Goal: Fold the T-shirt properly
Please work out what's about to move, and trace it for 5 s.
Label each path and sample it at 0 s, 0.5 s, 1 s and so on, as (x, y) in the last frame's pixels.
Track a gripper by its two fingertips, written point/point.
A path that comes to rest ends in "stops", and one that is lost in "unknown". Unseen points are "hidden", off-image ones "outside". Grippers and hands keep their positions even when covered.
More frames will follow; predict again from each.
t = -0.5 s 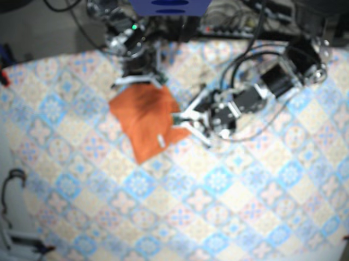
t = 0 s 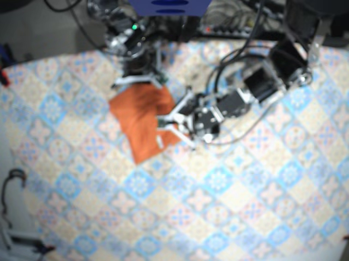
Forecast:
orange T-shirt: (147, 119) (144, 119) (141, 120) stops
robot's left gripper: (177, 107)/(177, 107) (171, 116)/(171, 116) (167, 123)/(167, 123) (161, 124)/(161, 124) (194, 124)/(194, 124) (237, 91)/(235, 85) (250, 64)/(247, 58) (256, 48)/(253, 44) (257, 36)/(254, 31) (259, 1)/outside (245, 4)/(241, 1)
robot's right gripper: (151, 71)/(150, 71) (151, 70)/(151, 71) (151, 69)/(150, 69) (151, 69)/(151, 69) (145, 74)/(145, 75) (93, 63)/(91, 64) (29, 46)/(16, 46) outside outside outside outside

